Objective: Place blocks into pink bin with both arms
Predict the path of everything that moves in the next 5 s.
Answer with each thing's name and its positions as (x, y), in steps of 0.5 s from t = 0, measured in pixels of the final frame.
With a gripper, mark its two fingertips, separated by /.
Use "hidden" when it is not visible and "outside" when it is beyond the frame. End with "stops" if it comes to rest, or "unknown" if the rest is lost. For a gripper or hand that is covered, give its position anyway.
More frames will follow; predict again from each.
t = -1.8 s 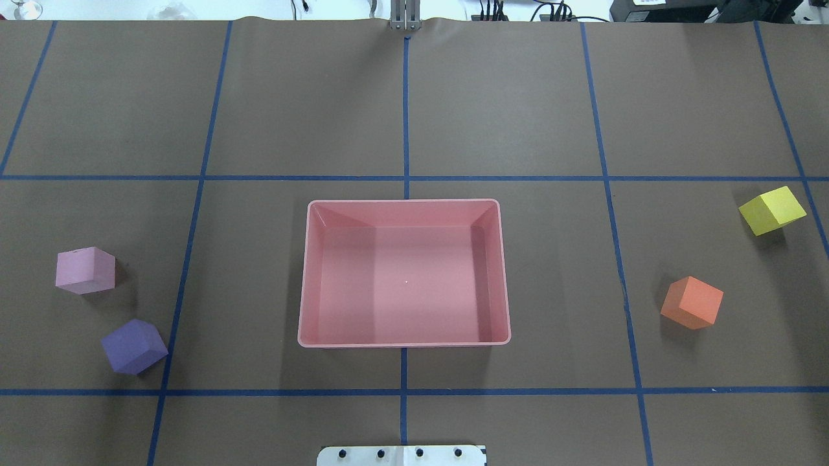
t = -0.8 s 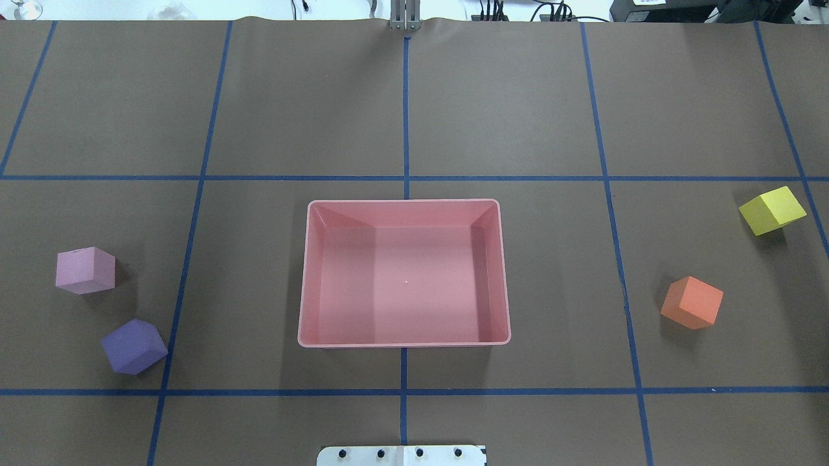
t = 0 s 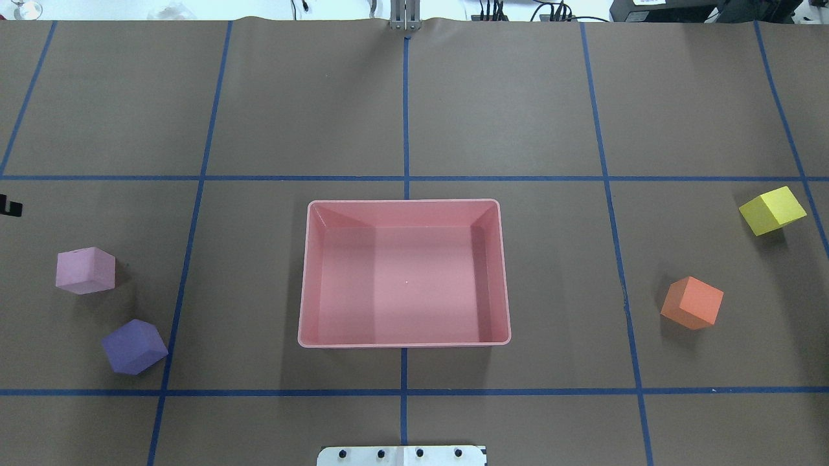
light pink block: (85, 271) (86, 271) (88, 271) (89, 271) (146, 255) (208, 238) (316, 264) (392, 308) (410, 322) stops
robot's left gripper: outside/(21, 212) (50, 250)/(95, 247) (69, 271)/(115, 269) (76, 274)/(108, 274) (92, 263)/(123, 263) (171, 235)/(205, 232) (302, 271)/(340, 266) (343, 286)/(399, 282) (294, 236)/(354, 245) (237, 196)/(295, 212) (234, 194)/(292, 209)
robot's right gripper: outside outside outside outside outside outside outside (807, 197)/outside (758, 225)/(808, 238) (705, 260)/(756, 277) (681, 282)/(731, 300)

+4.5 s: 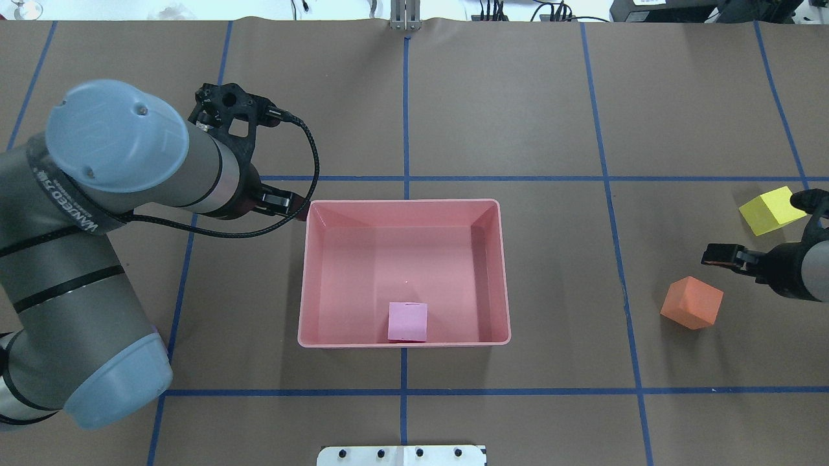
orange block: (692, 303) (692, 303) (692, 303) (696, 305) (690, 299) (670, 281) (593, 243) (505, 227) (462, 243) (433, 255) (433, 255)
robot's left gripper: (237, 196)/(295, 212) (234, 194)/(292, 209) (233, 194)/(291, 210) (232, 195)/(290, 211) (186, 166)/(243, 186) (63, 152)/(114, 181) outside/(46, 230) (21, 233)/(67, 254) (84, 269)/(123, 292) (119, 291)/(156, 319) (124, 301)/(155, 339)
robot's right gripper: (705, 260)/(756, 277) (681, 282)/(731, 300) (677, 293)/(726, 310) (676, 298)/(725, 313) (673, 296)/(706, 306) (650, 275)/(683, 284) (573, 237)/(607, 246) (488, 221)/(525, 230) (423, 219)/(471, 231) (440, 189)/(499, 197) (491, 154)/(552, 156)

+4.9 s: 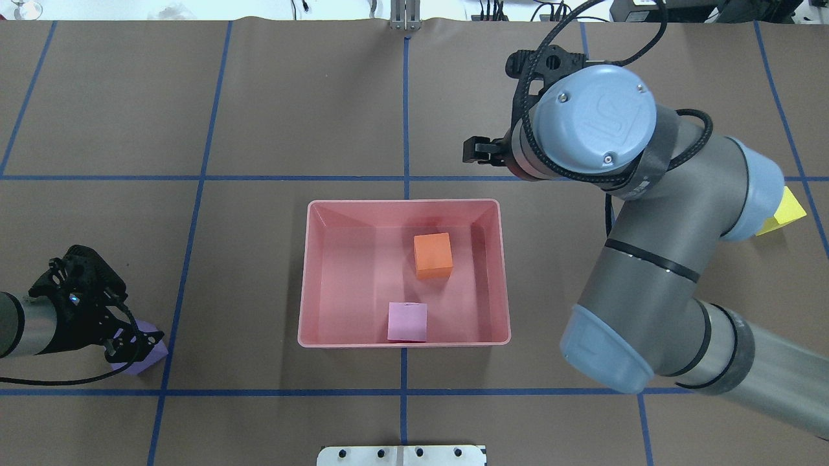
purple block: (135, 347) (135, 347) (135, 347) (135, 347) (140, 344) (150, 345) (167, 344) (236, 309) (304, 275) (374, 265) (379, 285)
robot's left gripper: (126, 300)/(159, 336) (120, 318)/(147, 360) (124, 327)/(149, 370) (120, 328)/(145, 370) (121, 331)/(146, 371) (138, 334)/(163, 369) (157, 334)/(176, 358) (212, 281)/(236, 300) (292, 243)/(324, 256) (325, 227)/(376, 239) (325, 225)/(380, 238)
robot's right gripper: (483, 158)/(544, 161) (514, 147)/(575, 148) (532, 145)/(593, 146) (534, 146)/(596, 146) (536, 148)/(598, 148) (541, 147)/(602, 144) (596, 121)/(657, 112) (674, 105)/(730, 90) (720, 125)/(767, 107) (747, 147)/(791, 127) (765, 178)/(804, 157)

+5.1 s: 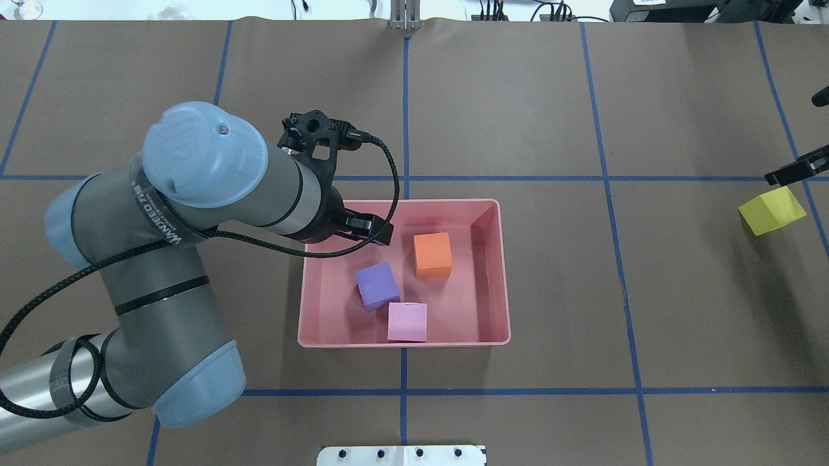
yellow block: (772, 211) (772, 211) (772, 211) (770, 211) (752, 203) (711, 170) (645, 151) (551, 172) (493, 231) (453, 303) (463, 293)
robot's left gripper: (325, 225)/(380, 238) (324, 225)/(379, 238) (323, 226)/(377, 239) (322, 226)/(376, 240) (296, 209)/(348, 228) (173, 156)/(217, 185) (63, 130)/(108, 161) outside/(16, 149) outside outside outside
robot's right gripper: (766, 180)/(805, 161) (768, 190)/(807, 176) (756, 207)/(795, 194) (744, 220)/(783, 206) (734, 211)/(757, 202) (688, 172)/(714, 168) (627, 146)/(657, 150) (525, 158)/(558, 167) (456, 220)/(492, 230) (436, 283)/(493, 293) (454, 253)/(516, 261)

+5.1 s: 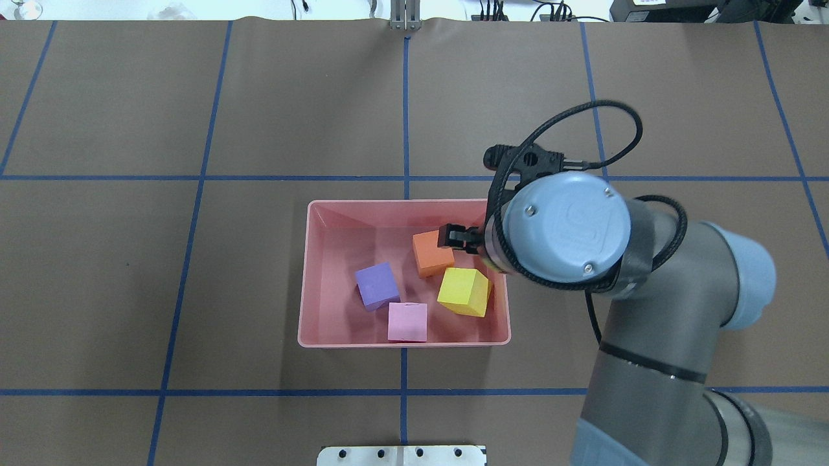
robot's right gripper: (460, 243)/(523, 250) (552, 168)/(615, 164) (673, 120)/(731, 105) (803, 120)/outside outside outside outside stops

